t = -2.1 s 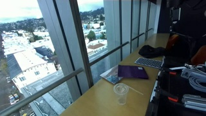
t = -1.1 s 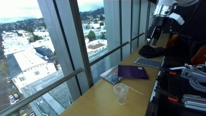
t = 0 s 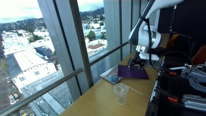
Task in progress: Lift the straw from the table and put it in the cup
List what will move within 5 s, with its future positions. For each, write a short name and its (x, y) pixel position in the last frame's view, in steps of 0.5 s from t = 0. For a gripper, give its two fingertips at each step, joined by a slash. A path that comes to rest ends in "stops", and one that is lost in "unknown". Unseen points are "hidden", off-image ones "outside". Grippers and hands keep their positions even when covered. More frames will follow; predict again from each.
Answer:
clear plastic straw: (133, 89) (133, 89) (133, 89) (133, 89) (133, 89) (133, 89) (132, 88) (133, 84) (137, 73) (136, 62) (132, 62)
gripper: (139, 70)/(130, 70) (138, 79)/(130, 81) (138, 82)/(130, 85) (136, 82)/(129, 85) (135, 84)/(129, 88) (134, 86)/(132, 87) (132, 86)/(132, 86) (130, 84)/(130, 84) (134, 74)/(134, 74) (133, 62)/(133, 62) (131, 64)/(130, 64)

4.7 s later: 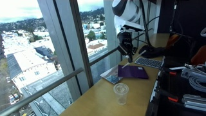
clear plastic straw: (134, 59) (131, 64) (129, 68) (128, 71) (127, 75) (127, 78) (126, 79) (124, 82) (121, 86) (120, 88) (120, 88)
gripper: (132, 62)/(131, 62) (130, 66)/(130, 66) (129, 72)/(129, 72) (127, 73)/(127, 73) (128, 77)/(127, 77) (127, 80)/(126, 80) (125, 81)/(125, 81) (125, 82)/(125, 82) (125, 82)/(121, 81) (125, 81)/(113, 78) (127, 72)/(113, 73)

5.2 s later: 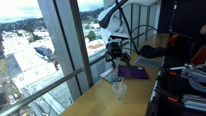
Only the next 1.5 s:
gripper: (129, 67)/(116, 68) (130, 58)/(120, 58) (126, 56)/(120, 56) (117, 56)/(113, 57)

